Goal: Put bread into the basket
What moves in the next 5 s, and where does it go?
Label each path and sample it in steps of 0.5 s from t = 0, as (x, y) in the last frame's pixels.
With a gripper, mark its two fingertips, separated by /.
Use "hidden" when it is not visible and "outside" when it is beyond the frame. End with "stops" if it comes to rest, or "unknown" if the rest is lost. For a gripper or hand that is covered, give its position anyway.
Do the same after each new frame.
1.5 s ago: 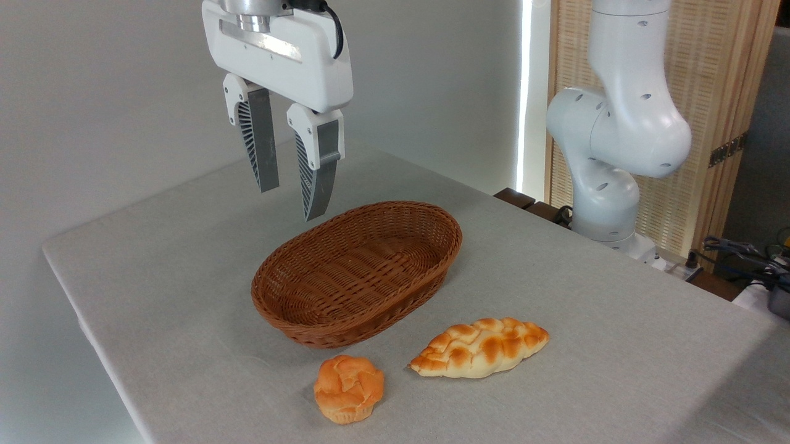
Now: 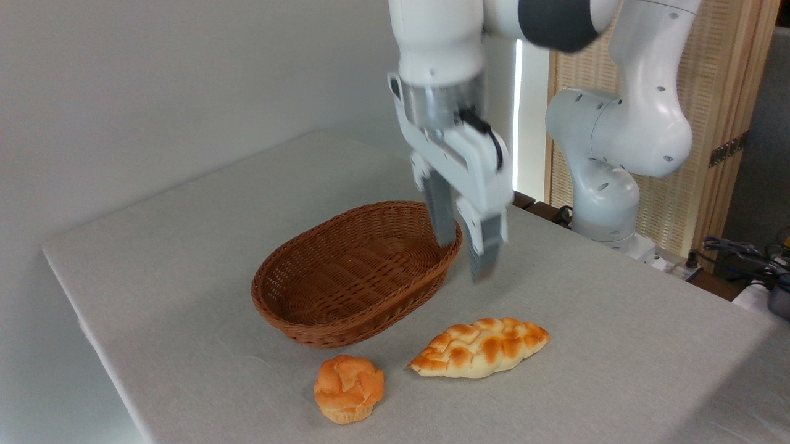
long braided bread: (480, 348) (480, 349) (480, 349) (480, 348) (480, 347) (459, 325) (375, 267) (342, 253) (343, 268) (344, 280) (344, 280)
robot gripper: (447, 243)/(483, 279) (462, 304)/(497, 342) (465, 317)/(500, 357) (470, 321)/(497, 353) (476, 327)/(493, 348) (459, 308)/(472, 323) (374, 249)/(385, 263) (318, 212)/(338, 230) (283, 190)/(318, 215) (260, 166)/(309, 199) (282, 194)/(331, 219)

